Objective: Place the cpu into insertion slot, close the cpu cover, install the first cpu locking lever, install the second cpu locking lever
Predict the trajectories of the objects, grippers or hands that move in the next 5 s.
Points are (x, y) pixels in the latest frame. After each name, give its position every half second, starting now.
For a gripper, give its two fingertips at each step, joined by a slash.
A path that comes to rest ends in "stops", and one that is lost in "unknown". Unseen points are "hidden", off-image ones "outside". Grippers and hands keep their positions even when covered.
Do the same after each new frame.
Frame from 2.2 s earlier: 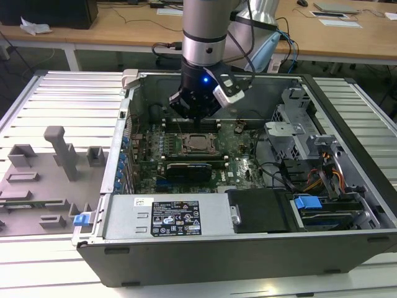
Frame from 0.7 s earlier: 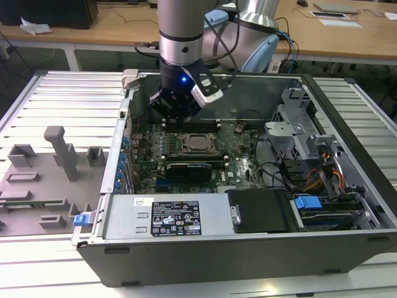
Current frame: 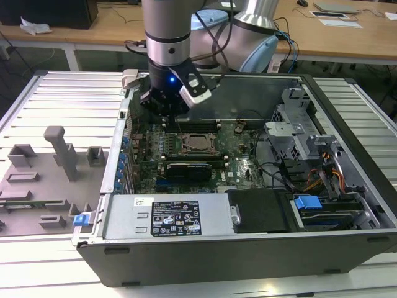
first metal CPU locking lever: (180, 128) (180, 128) (182, 128) (187, 128) (192, 128) (195, 129) stops
gripper: (172, 128)/(172, 128) (171, 121)/(171, 121) (171, 120)/(171, 120) (178, 120)/(178, 120) (184, 121)/(183, 121) (188, 122)/(188, 122) (190, 122)/(189, 123) (198, 122)/(198, 123) (200, 124)/(200, 124) (201, 127)/(200, 127) (201, 128)/(201, 128)

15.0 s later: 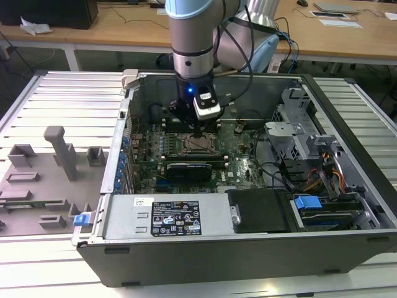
gripper: (199, 137)/(199, 137) (199, 143)/(199, 143) (200, 141)/(199, 141) (200, 137)/(200, 137) (200, 137)/(200, 137) (200, 137)/(200, 137) (200, 137)/(200, 137) (200, 141)/(200, 141) (201, 145)/(200, 145) (196, 146)/(196, 146) (194, 146)/(194, 146)

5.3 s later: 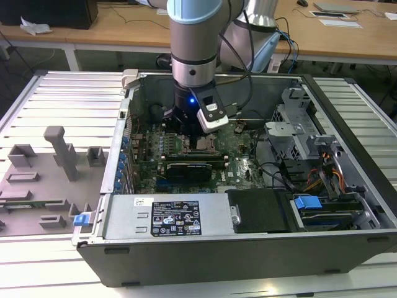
gripper: (194, 147)/(194, 147) (192, 148)/(192, 148) (192, 150)/(191, 150) (190, 151)/(190, 151) (189, 153)/(189, 153) (189, 153)/(189, 153) (186, 152)/(186, 152) (184, 152)/(184, 152) stops

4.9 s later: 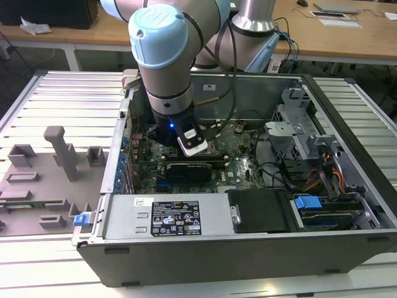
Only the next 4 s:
gripper: (183, 153)/(183, 153) (183, 153)/(182, 153) (183, 153)/(182, 153) (182, 152)/(182, 152) (183, 149)/(182, 149) (183, 151)/(183, 151) (194, 151)/(194, 151) (201, 146)/(201, 146) (201, 143)/(201, 143)

